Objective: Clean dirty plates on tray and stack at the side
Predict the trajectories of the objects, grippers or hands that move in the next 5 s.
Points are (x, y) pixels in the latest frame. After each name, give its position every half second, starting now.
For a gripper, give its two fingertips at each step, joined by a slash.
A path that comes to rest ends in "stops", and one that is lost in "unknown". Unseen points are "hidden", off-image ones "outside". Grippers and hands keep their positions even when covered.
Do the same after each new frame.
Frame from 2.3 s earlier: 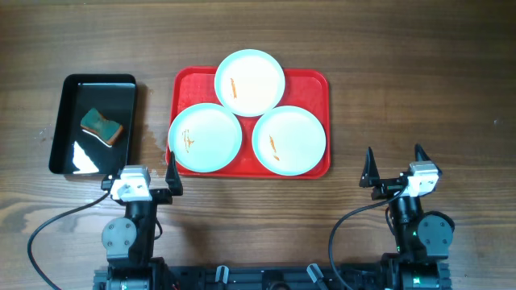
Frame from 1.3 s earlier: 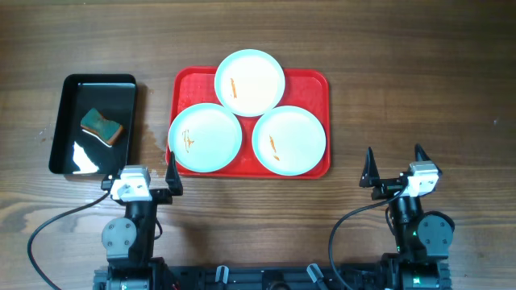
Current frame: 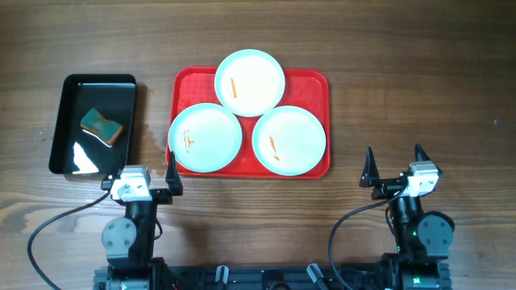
robot's left gripper: (124, 155)/(168, 154) (124, 155)/(168, 154) (124, 155)/(168, 154) (124, 155)/(168, 154) (124, 155)/(168, 154) (124, 155)/(168, 154) (130, 153)/(174, 155) (205, 172)/(227, 199) (196, 169)/(219, 189) (148, 151)/(183, 132) (74, 140)/(101, 110)

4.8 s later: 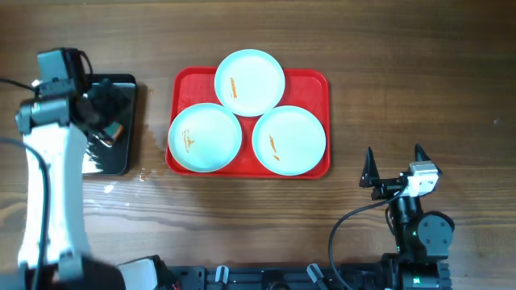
robot's left gripper: (84, 132)/(117, 101) (90, 137)/(110, 114) (101, 129)/(114, 114) (84, 124)/(96, 111) (94, 141)/(116, 117) (100, 142)/(115, 126) (88, 130)/(111, 102) (92, 134)/(105, 120) (97, 149)/(121, 126) (102, 141)/(117, 127) (88, 129)/(114, 103)

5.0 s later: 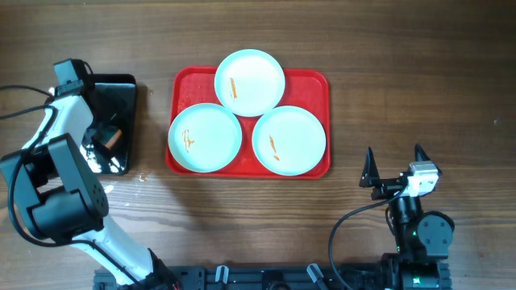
green and orange sponge: (106, 135) (106, 135) (106, 135) (105, 135) (104, 134) (103, 134) (107, 131) (111, 131) (89, 110) (98, 127) (79, 118)
robot's left gripper: (88, 129)/(114, 103) (84, 126)/(106, 103) (85, 131)/(104, 112) (96, 124)/(97, 124) (89, 143)/(113, 120) (113, 133)/(114, 132) (95, 130)/(116, 108) (106, 123)/(106, 123) (76, 98)/(76, 98) (87, 117)/(87, 116) (58, 107)/(58, 107)

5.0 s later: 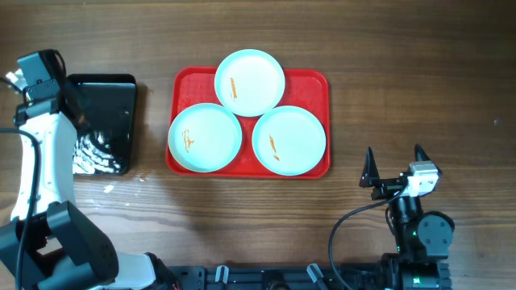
green and orange sponge: (79, 118) (70, 103) (62, 88) (56, 79) stops
robot's left gripper: (58, 107)/(58, 107) (69, 85)/(69, 85) (61, 87)/(61, 87) (61, 87)/(61, 87) (62, 87)/(62, 87) (62, 87)/(62, 87) (62, 87)/(62, 87) (66, 86)/(66, 86) stops

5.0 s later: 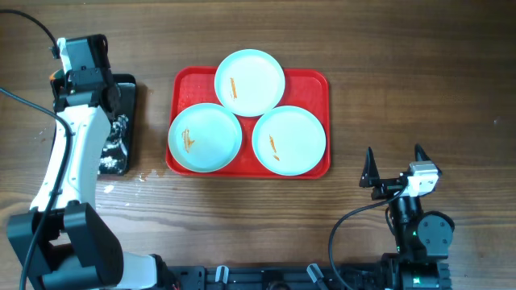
green and orange sponge: (60, 77) (36, 64) (52, 87) (53, 91) hidden hidden (52, 107) (42, 81) (74, 101) (72, 104) (71, 107)
robot's left gripper: (67, 86)/(67, 86) (40, 74)/(40, 74) (59, 94)/(59, 94) (74, 120)/(74, 120) (60, 87)/(60, 87) (39, 77)/(40, 76) (1, 82)/(2, 82) (57, 80)/(57, 80) (48, 100)/(48, 100) (50, 95)/(50, 95) (54, 94)/(54, 94)
robot's right gripper: (370, 149)/(415, 145) (370, 149)/(415, 145) (370, 149)/(415, 145) (370, 149)/(415, 145) (370, 149)/(415, 145) (370, 149)/(415, 145) (370, 149)/(415, 145) (370, 149)/(415, 145) (370, 149)/(415, 145) (370, 148)/(415, 145) (375, 157)/(376, 143)

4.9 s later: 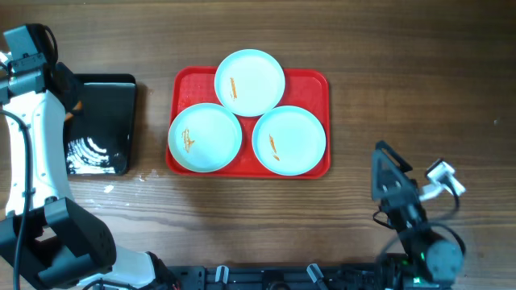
green and orange sponge: (70, 107) (73, 107) (73, 108) (74, 109) (75, 109) (76, 109) (111, 113) (161, 125) (198, 136) (211, 139) (216, 139)
robot's left gripper: (53, 94)/(53, 94) (58, 94)/(58, 93) (58, 94)/(59, 94) (59, 95)/(59, 95) (62, 94)/(62, 94) (62, 95)/(62, 95) (101, 100)/(101, 100) (176, 111)/(176, 111) (206, 132)/(206, 132) (212, 132)/(212, 132) (211, 130)/(211, 130)
robot's right gripper: (375, 149)/(379, 144) (258, 110)/(286, 104) (231, 117)/(242, 115) (232, 122)/(242, 120) (236, 127)/(242, 126) (239, 129)/(239, 129) stops

